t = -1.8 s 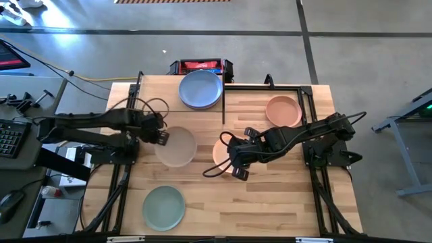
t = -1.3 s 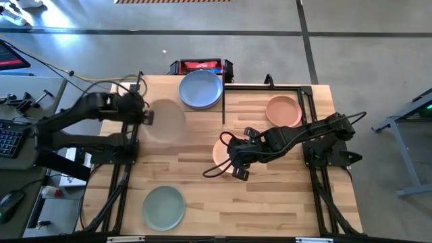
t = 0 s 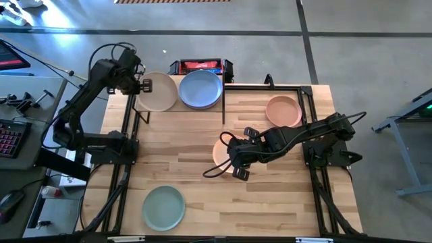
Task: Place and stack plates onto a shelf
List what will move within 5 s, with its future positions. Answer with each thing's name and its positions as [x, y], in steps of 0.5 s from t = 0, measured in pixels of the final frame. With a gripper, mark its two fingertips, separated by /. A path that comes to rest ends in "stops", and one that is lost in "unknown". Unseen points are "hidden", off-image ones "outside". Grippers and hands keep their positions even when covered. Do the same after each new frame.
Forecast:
robot's left gripper: [137, 92]/[137, 92] [138, 92]/[139, 92] [139, 91]/[139, 91] [140, 92]/[143, 92] [139, 101]/[142, 101] [149, 114]/[152, 115] [153, 130]/[155, 131] [147, 142]/[150, 145] [150, 146]/[152, 148] stops
robot's right gripper: [234, 158]/[235, 153] [234, 158]/[235, 153] [236, 158]/[237, 152] [239, 158]/[240, 153] [239, 158]/[240, 153] [238, 164]/[239, 159] [231, 175]/[231, 170] [230, 177]/[230, 172] [229, 176]/[229, 171] [229, 175]/[229, 171] [230, 175]/[230, 174]

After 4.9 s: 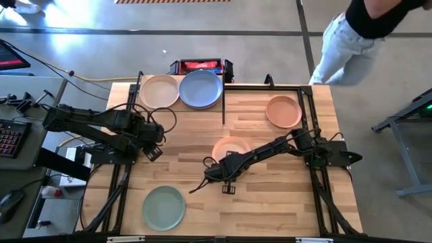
light peach plate: [231, 155] [226, 157] [212, 164] [207, 165] [207, 165] [208, 162] [207, 162] [206, 160] [204, 156] [202, 153] [201, 150]
robot's left gripper: [151, 147]/[153, 149] [151, 147]/[153, 149] [163, 148]/[164, 151] [169, 148]/[168, 151] [177, 149]/[176, 152] [179, 150]/[178, 153] [183, 156]/[181, 159] [186, 156]/[184, 158] [186, 156]/[183, 159] [185, 157]/[182, 160] [183, 159]/[183, 159]
robot's right gripper: [230, 174]/[230, 174] [225, 178]/[225, 178] [216, 181]/[216, 181] [215, 183]/[215, 183] [216, 182]/[216, 182] [218, 177]/[218, 177] [218, 177]/[218, 177] [216, 177]/[216, 177] [212, 173]/[212, 173] [209, 169]/[209, 169] [211, 168]/[211, 168]

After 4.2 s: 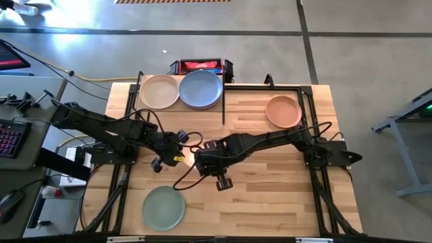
light peach plate: [203, 155] [202, 151] [201, 148] [200, 145] [184, 121] [168, 97] [158, 87] [158, 87] [160, 89] stops
robot's left gripper: [185, 157]/[182, 159] [184, 158]/[183, 159] [183, 159]/[183, 159] [184, 155]/[184, 155] [178, 140]/[178, 140] [160, 115]/[160, 115] [155, 104]/[155, 104] [158, 104]/[158, 104] [160, 103]/[160, 104] [160, 103]/[161, 107] [161, 103]/[162, 107]
robot's right gripper: [211, 171]/[211, 171] [210, 169]/[210, 169] [211, 167]/[211, 167] [212, 166]/[211, 161] [225, 162]/[224, 155] stops

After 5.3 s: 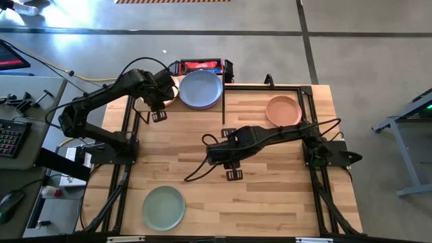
robot's left gripper: [161, 105]/[161, 107] [159, 103]/[159, 104] [156, 103]/[156, 103] [154, 105]/[154, 105] [159, 107]/[159, 108] [163, 108]/[163, 109] [162, 106]/[163, 109] [156, 105]/[157, 109] [152, 114]/[154, 118] stops
robot's right gripper: [226, 161]/[225, 154] [226, 162]/[226, 155] [226, 162]/[226, 155] [226, 162]/[226, 155] [226, 162]/[226, 155] [226, 162]/[226, 155] [226, 162]/[226, 155] [228, 157]/[228, 150] [250, 154]/[250, 148] [261, 144]/[262, 140] [275, 131]/[278, 128]

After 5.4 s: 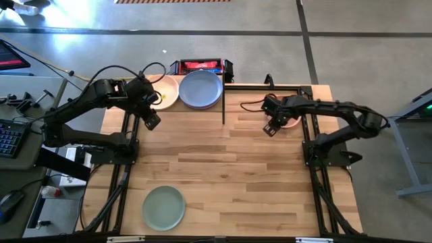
terracotta pink plate: [283, 111] [284, 114] [284, 118] [285, 120] hidden [238, 139] [224, 142] [205, 147] [195, 148] [193, 146] [193, 144]
robot's left gripper: [156, 115]/[158, 117] [156, 114]/[158, 117] [156, 114]/[158, 117] [156, 114]/[158, 117] [165, 118]/[166, 122] [171, 121]/[172, 124] [174, 129]/[176, 130] [172, 133]/[175, 134] [170, 134]/[173, 135] [173, 136]/[176, 137] [175, 136]/[177, 137]
robot's right gripper: [274, 126]/[277, 123] [274, 128]/[277, 125] [275, 128]/[275, 128] [273, 136]/[273, 136] [260, 151]/[260, 151] [249, 151]/[249, 151] [237, 160]/[237, 160] [223, 163]/[223, 163] [214, 163]/[214, 163] [211, 160]/[211, 160] [211, 155]/[211, 155]

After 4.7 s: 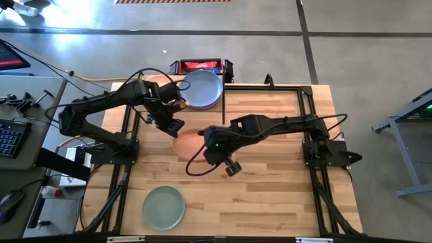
terracotta pink plate: [193, 145] [193, 143] [193, 141] [194, 140] [187, 144] [178, 120] [164, 92] [157, 84] [158, 87] [158, 89] [159, 91]
robot's left gripper: [174, 136]/[177, 137] [175, 136]/[177, 137] [176, 136]/[176, 136] [176, 135]/[176, 135] [174, 131]/[174, 131] [160, 113]/[160, 113] [145, 90]/[145, 90] [133, 85]/[133, 85] [136, 89]/[136, 89] [137, 91]/[137, 91] [140, 92]/[143, 92]
robot's right gripper: [211, 159]/[211, 159] [211, 154]/[211, 154] [210, 154]/[210, 154] [210, 153]/[210, 153] [218, 151]/[215, 146] [231, 144]/[229, 138] [230, 138]/[229, 133] stops

